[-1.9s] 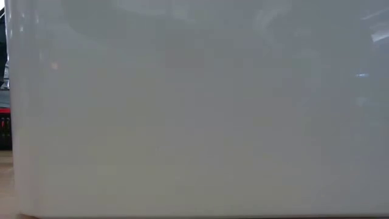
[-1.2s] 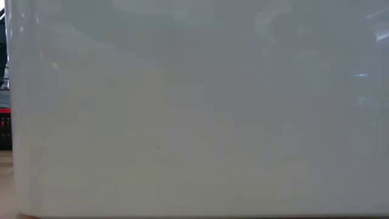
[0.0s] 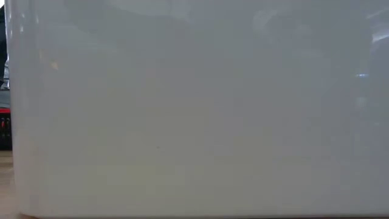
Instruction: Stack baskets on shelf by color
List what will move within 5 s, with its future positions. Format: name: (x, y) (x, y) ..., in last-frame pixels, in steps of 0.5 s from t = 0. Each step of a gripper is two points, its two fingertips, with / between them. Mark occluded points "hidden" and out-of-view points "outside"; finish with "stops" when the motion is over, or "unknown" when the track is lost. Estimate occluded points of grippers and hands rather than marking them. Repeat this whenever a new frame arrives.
white plastic basket with handle slots: (225, 79) (225, 79) (225, 79) (215, 79) (147, 94) (85, 108) (83, 108) (83, 108) (73, 106) (79, 61) (89, 29)
left gripper: outside outside outside outside outside outside outside (217, 51)/(180, 84) (187, 78)/(181, 79) outside outside
right gripper: outside outside outside outside outside (277, 57)/(276, 54) (278, 61)/(277, 58) (279, 63)/(278, 60) stops

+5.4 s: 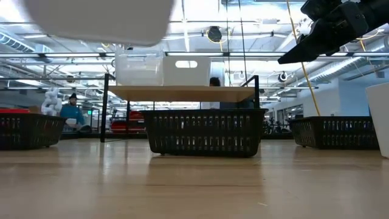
white plastic basket with handle slots: (97, 3) hidden hidden (184, 15) (189, 35) (191, 44) (193, 49) (194, 54) (193, 52) (189, 42) (188, 28)
left gripper: outside outside outside outside (200, 24)/(198, 24) (197, 29)/(195, 30) (192, 36)/(191, 36) (189, 45)/(187, 45) (193, 53)/(190, 52) (191, 41)/(189, 40) (185, 29)/(183, 29)
right gripper: (279, 63)/(278, 60) (279, 63)/(278, 60) (280, 64)/(278, 61) (280, 65)/(279, 62) (283, 69)/(281, 66) (283, 71)/(282, 68) (283, 71)/(282, 68) (283, 71)/(282, 68) (284, 72)/(283, 69) (284, 72)/(282, 69) (281, 62)/(280, 59)

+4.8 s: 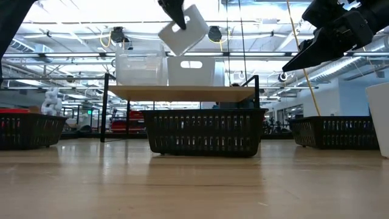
white plastic basket with handle slots: (184, 30) (193, 24) (202, 18) (218, 20) (229, 16) (249, 7) (262, 2) (272, 0) (234, 21) (205, 29) (190, 33)
white plastic basket with handle slots: (191, 72) (188, 72) (185, 72) (184, 72) (181, 72) stops
left gripper: (185, 29)/(183, 29) outside outside (210, 4)/(208, 4) outside outside outside outside outside (190, 22)/(192, 21) (175, 26)/(177, 24)
right gripper: (283, 71)/(282, 68) (277, 48)/(276, 45) (271, 26)/(270, 23) outside outside outside outside outside outside outside outside

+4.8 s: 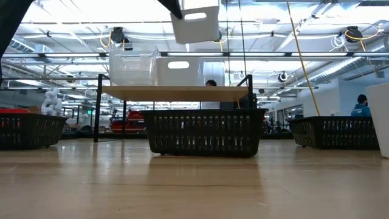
white plastic basket with handle slots: (195, 23) (182, 47) (185, 54) (189, 60) (190, 65) (187, 66) (183, 65) stops
white plastic basket with handle slots: (180, 72) (180, 72) (184, 72) (189, 72) (190, 72) (187, 72) (183, 72) stops
left gripper: (181, 19)/(182, 18) (167, 36)/(168, 35) (169, 39)/(171, 38) (171, 43)/(173, 42) (175, 48)/(177, 47) (180, 54)/(182, 53) (182, 57)/(184, 56) (181, 48)/(183, 47) (188, 24)/(191, 21) outside (322, 24)/(325, 18)

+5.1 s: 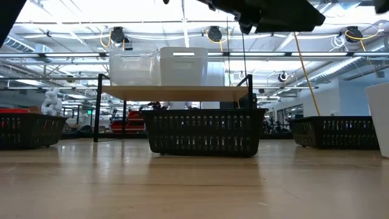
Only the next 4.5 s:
white plastic basket with handle slots: (386, 120) (386, 120) (387, 103) (383, 72) (373, 48) (360, 49) (356, 55) (346, 56) (359, 71) (343, 94)
left gripper: (322, 24)/(325, 18) (322, 23)/(325, 17) (322, 22)/(325, 16) outside outside outside outside outside (343, 6)/(346, 1) (358, 12)/(360, 7)
right gripper: outside outside outside outside outside outside (353, 13)/(351, 9) (379, 15)/(376, 7) (382, 47)/(380, 39) (363, 72)/(355, 62)

